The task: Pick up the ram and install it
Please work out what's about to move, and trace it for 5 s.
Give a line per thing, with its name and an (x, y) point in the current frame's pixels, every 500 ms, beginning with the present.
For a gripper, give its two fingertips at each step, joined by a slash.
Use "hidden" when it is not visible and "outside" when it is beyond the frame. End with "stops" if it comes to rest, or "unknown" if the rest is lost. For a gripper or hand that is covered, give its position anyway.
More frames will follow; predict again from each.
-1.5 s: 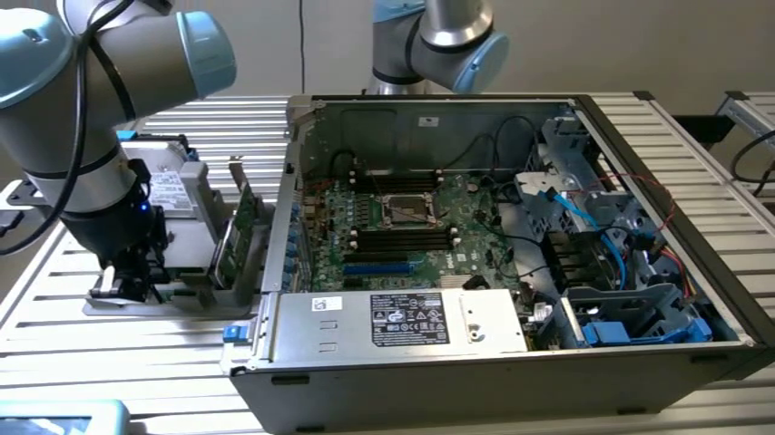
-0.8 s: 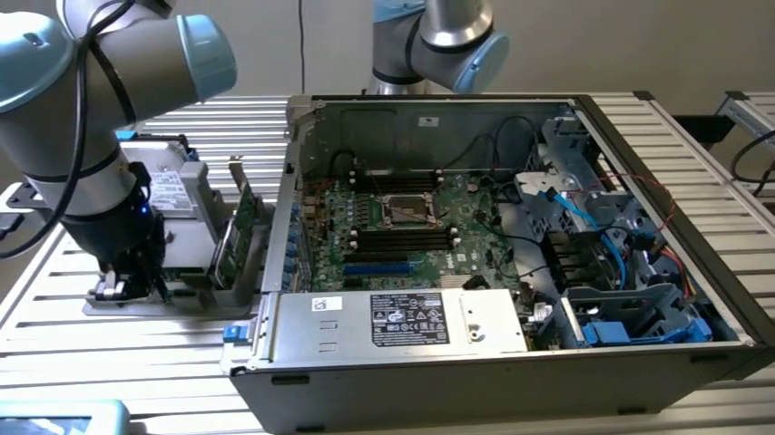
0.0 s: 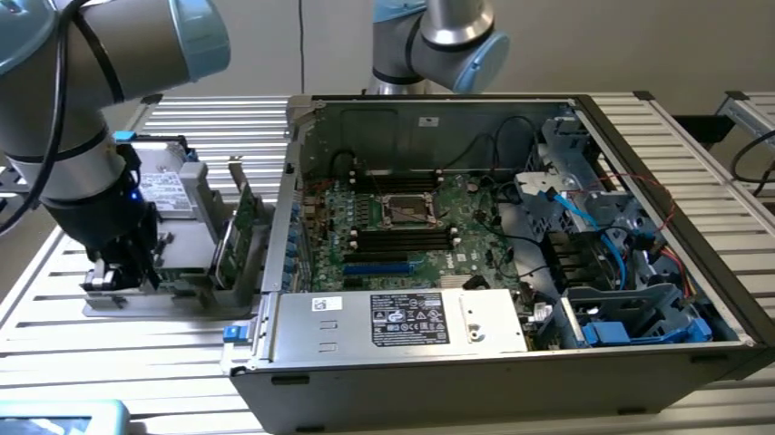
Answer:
green RAM stick: (139, 283) (130, 274) (121, 265) (114, 256) (115, 241) (115, 227) (116, 212) (116, 197) (132, 191) (152, 188) (172, 184)
gripper: (150, 286)/(149, 288) (143, 276)/(142, 278) (135, 265)/(134, 267) (126, 253)/(125, 255) (121, 241)/(120, 242) (124, 226)/(123, 228) (127, 211)/(127, 213) (134, 194)/(133, 196) (151, 182)/(150, 183) (173, 180)/(172, 182) (191, 179)/(190, 181)

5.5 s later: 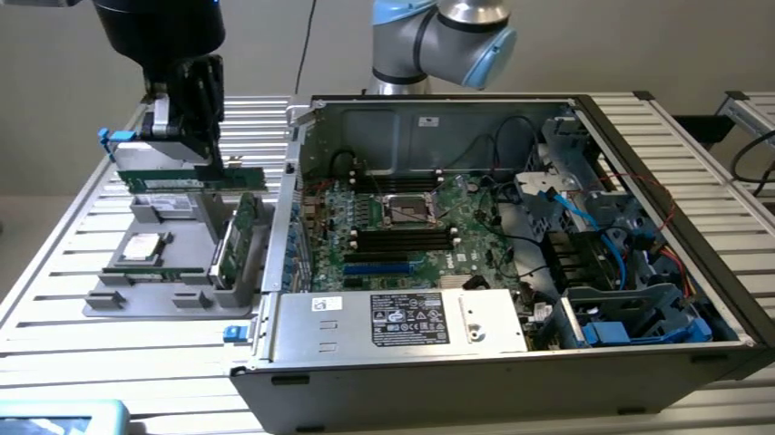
green RAM stick: (191, 180) (215, 176) (238, 173) (261, 172) (287, 170) (314, 169) (338, 166) (358, 161) (374, 154) (386, 147) (398, 140)
gripper: (213, 177)/(213, 178) (237, 172)/(236, 174) (261, 170)/(261, 172) (286, 169)/(285, 171) (310, 168)/(310, 169) (335, 166)/(335, 167) (358, 163)/(358, 164) (379, 158)/(380, 160) (394, 151)/(394, 153) (406, 144)/(406, 145) (415, 136)/(416, 137)

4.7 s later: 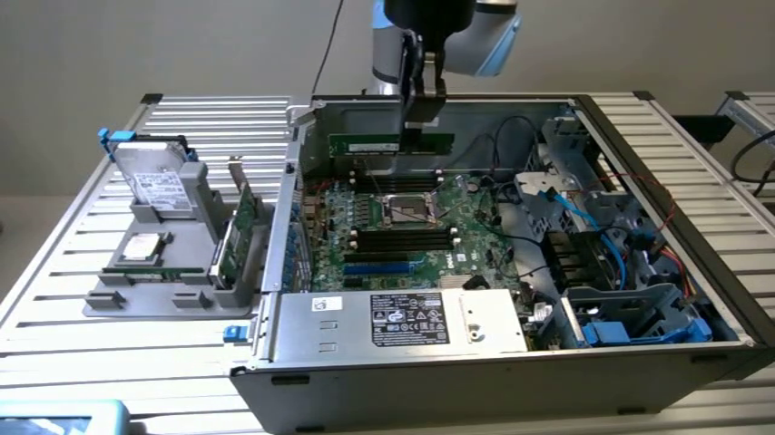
green RAM stick: (391, 144) (403, 138) (411, 134) (415, 132) (415, 132) (415, 133) (415, 134) (415, 137) (414, 142) (413, 148) (412, 155)
gripper: (410, 140)/(410, 142) (420, 133)/(420, 135) (431, 129)/(431, 130) (431, 128)/(432, 129) (431, 128)/(432, 129) (431, 129)/(432, 130) (431, 130)/(431, 132) (431, 133)/(431, 135) (430, 140)/(430, 141) (429, 146)/(430, 147) (429, 152)/(429, 154)

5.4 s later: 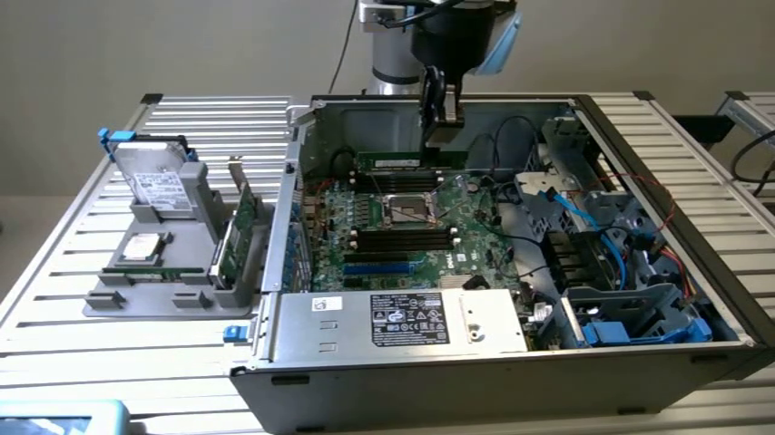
green RAM stick: (412, 161) (411, 165) (411, 170) (411, 174) (410, 178) (409, 182) (409, 187) (408, 192) (408, 196) stops
gripper: (428, 158)/(428, 160) (427, 163)/(427, 164) (426, 167)/(427, 168) (426, 172)/(426, 173) (426, 175)/(426, 177) (425, 180)/(425, 181) (424, 185)/(424, 186) (423, 190)/(424, 191) (423, 194)/(423, 196) stops

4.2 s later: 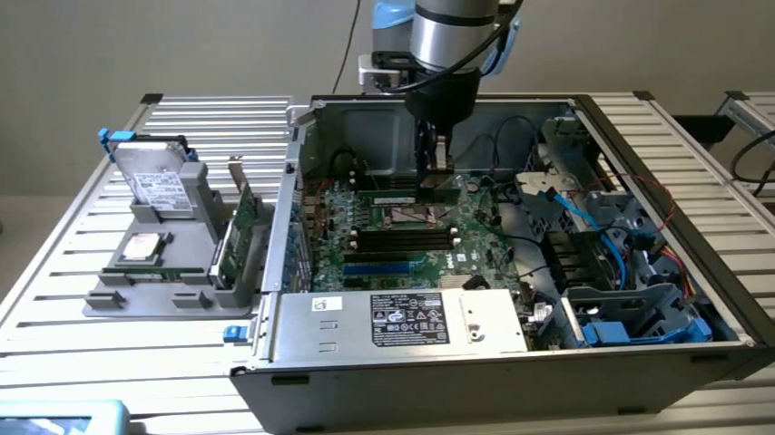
green RAM stick: (408, 198) (408, 200) (408, 202) (408, 204) (408, 205) (408, 210) (408, 215) (408, 220) (407, 224) stops
gripper: (422, 196)/(423, 197) (422, 197)/(423, 198) (422, 198)/(423, 200) (422, 200)/(422, 202) (422, 204)/(422, 206) (421, 209)/(421, 211) (421, 214)/(421, 215) (421, 218)/(421, 219) (420, 222)/(420, 224) stops

